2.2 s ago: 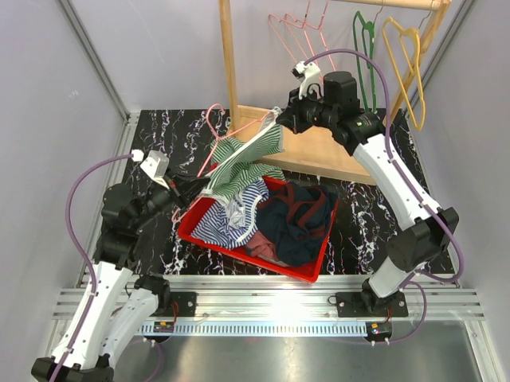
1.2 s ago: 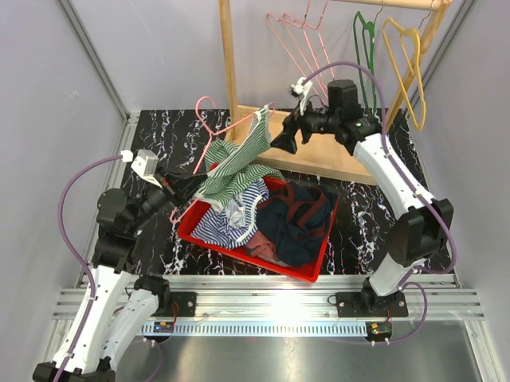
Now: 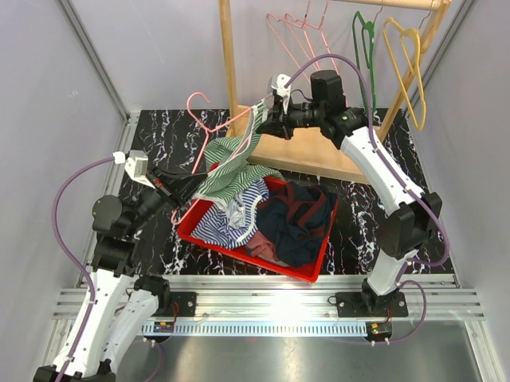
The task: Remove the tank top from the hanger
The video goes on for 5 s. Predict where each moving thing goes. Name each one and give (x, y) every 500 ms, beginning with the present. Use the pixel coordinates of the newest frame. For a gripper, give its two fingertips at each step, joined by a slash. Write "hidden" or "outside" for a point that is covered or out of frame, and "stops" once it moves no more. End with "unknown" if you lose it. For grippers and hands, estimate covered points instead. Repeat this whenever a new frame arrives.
green and white striped tank top: (236, 163) (239, 160) (238, 162) (237, 166) (235, 169) (241, 167) (277, 153) (277, 156) (275, 161) (271, 161) (270, 161)
pink wire hanger: (217, 148) (210, 155) (215, 163) (220, 169) (218, 170) (231, 174) (288, 183) (311, 199) (312, 203) (311, 210) (310, 210)
robot's left gripper: (206, 172)/(206, 172) (198, 176)/(198, 176) (202, 196)/(203, 197) (195, 202)/(196, 202) (187, 204)/(187, 205) (188, 214)/(189, 215) (174, 218)/(174, 218) (219, 197)/(223, 202) (224, 191)/(237, 208) stops
robot's right gripper: (256, 130)/(256, 130) (279, 126)/(279, 126) (279, 122)/(279, 122) (279, 131)/(279, 131) (280, 132)/(280, 132) (286, 129)/(286, 129) (321, 113)/(321, 113) (299, 134)/(301, 133) (310, 158)/(326, 142) (311, 219)/(314, 195) (316, 235)/(323, 217)

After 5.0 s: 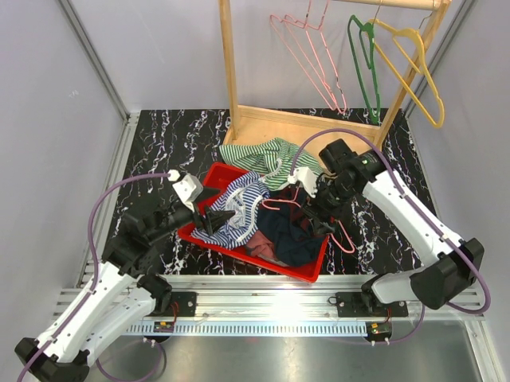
green and white striped tank top: (271, 161) (257, 158) (267, 154) (273, 158) (271, 159) (272, 159) (275, 159) stops
pink wire hanger: (311, 210) (300, 213) (312, 159) (289, 178) (273, 201) (260, 204) (237, 181) (225, 125) (238, 69) (246, 48) (256, 36)
robot's left gripper: (221, 192)/(235, 211) (219, 191)/(234, 211) (218, 188)/(233, 209) (220, 175)/(236, 206) (230, 180)/(235, 209) (231, 202)/(231, 202) (215, 204)/(215, 204) (213, 147)/(213, 147) (232, 102)/(232, 102) (239, 80)/(239, 80) (251, 66)/(251, 66)
robot's right gripper: (316, 234)/(322, 216) (319, 231)/(319, 231) (329, 181)/(329, 181) (317, 194)/(317, 194) (300, 213)/(300, 213) (294, 220)/(294, 220) (316, 175)/(334, 147) (328, 171)/(354, 154) (320, 184)/(343, 167) stops

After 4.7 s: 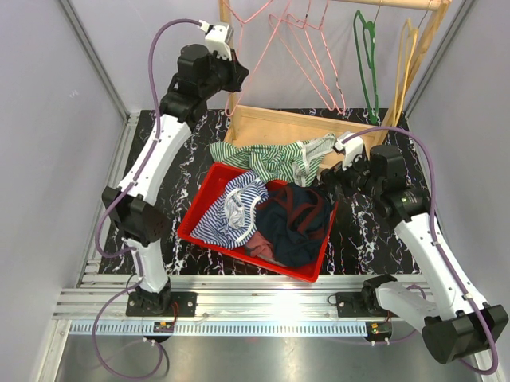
pink wire hanger: (251, 38) (261, 33) (265, 29) (245, 49) (235, 85) (243, 148) (250, 201) (261, 203) (286, 208) (291, 204) (266, 158)
robot's left gripper: (246, 71)/(246, 71) (255, 65)/(255, 65) (260, 55)/(260, 55) (243, 82)/(243, 82) (217, 122)/(217, 122) (217, 200)/(217, 200) (228, 215)/(228, 215) (225, 206)/(231, 229) (223, 209)/(229, 240) (234, 224)/(234, 227) (219, 208)/(219, 208)
robot's right gripper: (319, 186)/(342, 169) (319, 187)/(341, 170) (317, 188)/(338, 171) (313, 205)/(327, 182) (315, 229)/(316, 199) (299, 190)/(295, 154) (269, 192)/(266, 167) (268, 197)/(268, 197) (306, 202)/(306, 202) (305, 199)/(305, 199) (312, 186)/(320, 152)

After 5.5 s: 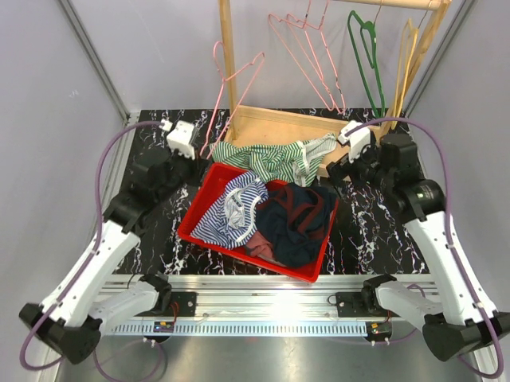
pink wire hanger: (229, 95) (235, 63) (246, 50) (258, 43) (261, 39) (258, 39) (255, 38) (255, 38) (256, 29) (253, 28) (250, 36)
robot's left gripper: (209, 161)/(209, 161) (229, 133)/(229, 133) (256, 118)/(256, 118) (272, 99)/(272, 99) (259, 93)/(259, 93) (256, 91)/(256, 91) (256, 96)/(256, 96) (256, 99)/(256, 99) (257, 87)/(257, 87) (248, 85)/(248, 85) (245, 89)/(245, 89)
robot's right gripper: (329, 177)/(353, 157) (327, 184)/(351, 167) (327, 186)/(351, 169) (327, 186)/(351, 170) (327, 186)/(351, 170) (327, 187)/(350, 171) (325, 188)/(348, 172) stops

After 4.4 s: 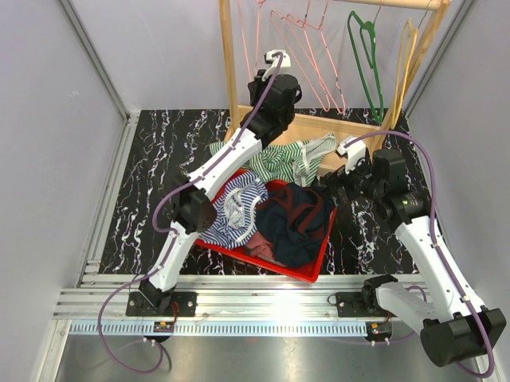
pink wire hanger: (253, 27) (251, 35) (250, 41) (255, 39) (258, 38) (261, 37) (267, 31) (272, 28) (275, 27) stops
robot's left gripper: (249, 85)/(249, 85) (245, 87)/(246, 87) (241, 104)/(241, 104) (247, 115)/(247, 115) (254, 132)/(254, 132) (247, 109)/(247, 109) (256, 105)/(256, 105) (260, 89)/(260, 89) (264, 92)/(264, 92) (270, 84)/(270, 84) (273, 90)/(274, 90)
robot's right gripper: (324, 189)/(346, 173) (324, 190)/(346, 173) (323, 191)/(344, 174) (327, 210)/(344, 187) (339, 228)/(354, 201) (336, 230)/(350, 203) (334, 231)/(347, 204) (331, 233)/(343, 206) (329, 234)/(341, 207) stops

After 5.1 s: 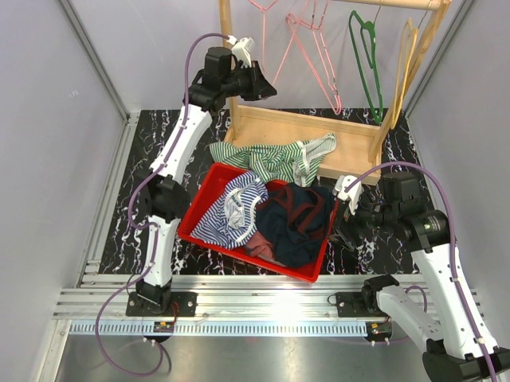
green and white striped tank top: (277, 159) (277, 159) (277, 159) (277, 159) (277, 159) (277, 159) (277, 159) (277, 159) (266, 155) (246, 179) (226, 192)
pink wire hanger: (277, 29) (268, 32) (245, 45) (250, 39) stops
robot's left gripper: (273, 92)/(275, 91) (255, 99)/(276, 98) (224, 107)/(250, 111) (184, 146)/(213, 153) (184, 181)/(210, 196) (227, 156)/(250, 162) (250, 160)/(270, 152) (262, 161)/(262, 161) (259, 126)/(259, 126) (244, 113)/(244, 113) (221, 147)/(221, 147)
robot's right gripper: (328, 236)/(339, 208) (329, 236)/(340, 209) (338, 224)/(355, 200) (343, 205)/(362, 183) (331, 195)/(338, 170) (335, 216)/(346, 191) (337, 207)/(354, 184) (337, 207)/(354, 185) (338, 207)/(355, 184) stops

